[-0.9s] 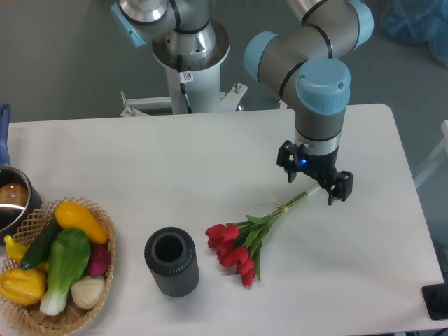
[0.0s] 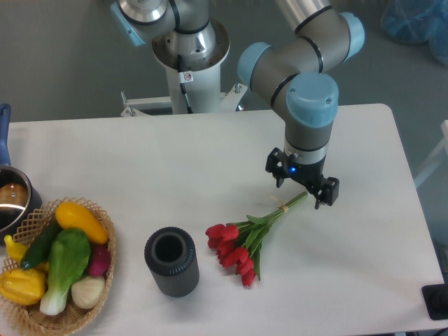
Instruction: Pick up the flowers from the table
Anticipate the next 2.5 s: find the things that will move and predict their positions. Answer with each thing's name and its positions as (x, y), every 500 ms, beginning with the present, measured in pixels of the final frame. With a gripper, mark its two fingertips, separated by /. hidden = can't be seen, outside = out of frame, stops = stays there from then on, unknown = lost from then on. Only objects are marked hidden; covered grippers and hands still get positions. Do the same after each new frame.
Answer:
robot gripper: (279, 186)/(317, 208) (262, 200)/(296, 220) (246, 213)/(274, 232) (236, 224)/(258, 240) (244, 227)/(259, 237) (251, 228)/(260, 235)

